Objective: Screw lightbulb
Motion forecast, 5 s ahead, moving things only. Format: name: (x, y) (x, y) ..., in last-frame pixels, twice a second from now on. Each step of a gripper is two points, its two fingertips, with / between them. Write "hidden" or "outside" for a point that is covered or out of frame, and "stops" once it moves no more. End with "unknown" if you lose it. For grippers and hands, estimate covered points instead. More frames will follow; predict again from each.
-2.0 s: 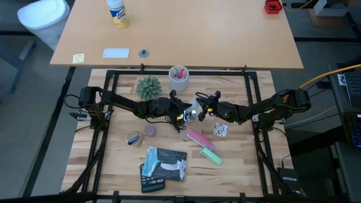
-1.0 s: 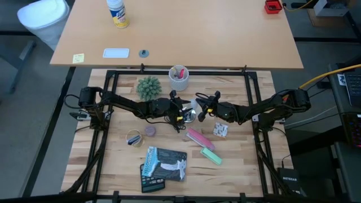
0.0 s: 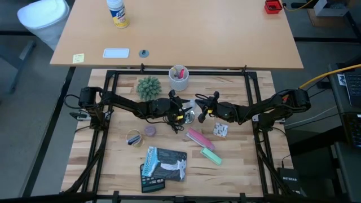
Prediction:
robot's left gripper: (190, 101)/(192, 106) (190, 102)/(192, 108) (190, 103)/(192, 109) (190, 103)/(192, 109) (190, 103)/(192, 109) (190, 102)/(193, 110) (188, 102)/(191, 110) (179, 110)/(182, 117) (180, 108)/(183, 115) (182, 109)/(186, 116) (184, 108)/(188, 115)

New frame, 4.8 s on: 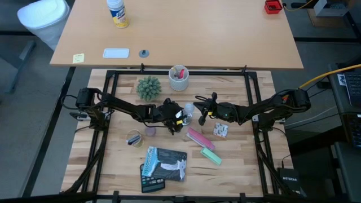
robot's left gripper: (183, 109)/(187, 116) (185, 108)/(188, 115) (185, 108)/(188, 115) (185, 108)/(188, 115) (186, 108)/(188, 114) (186, 109)/(188, 113) (186, 109)/(188, 115) (187, 109)/(190, 116) (189, 110)/(192, 117) (189, 109)/(192, 116) (188, 100)/(191, 107)

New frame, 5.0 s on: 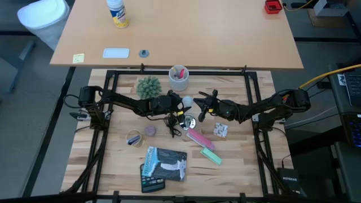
white light bulb: (187, 103) (181, 105) (180, 109) stops
robot's left gripper: (188, 100)/(191, 107) (180, 103)/(183, 109) (177, 106)/(180, 112) (177, 107)/(180, 113) (171, 101)/(175, 107) (141, 111)/(142, 113) (148, 123)/(148, 124) (152, 117)/(152, 117) (146, 108)/(146, 108) (140, 107)/(140, 107) (138, 107)/(138, 107)
robot's right gripper: (193, 100)/(194, 99) (195, 101)/(195, 100) (195, 101)/(195, 100) (195, 101)/(195, 100) (194, 102)/(194, 102) (207, 104)/(208, 103) (224, 110)/(224, 109) (218, 117)/(218, 116) stops

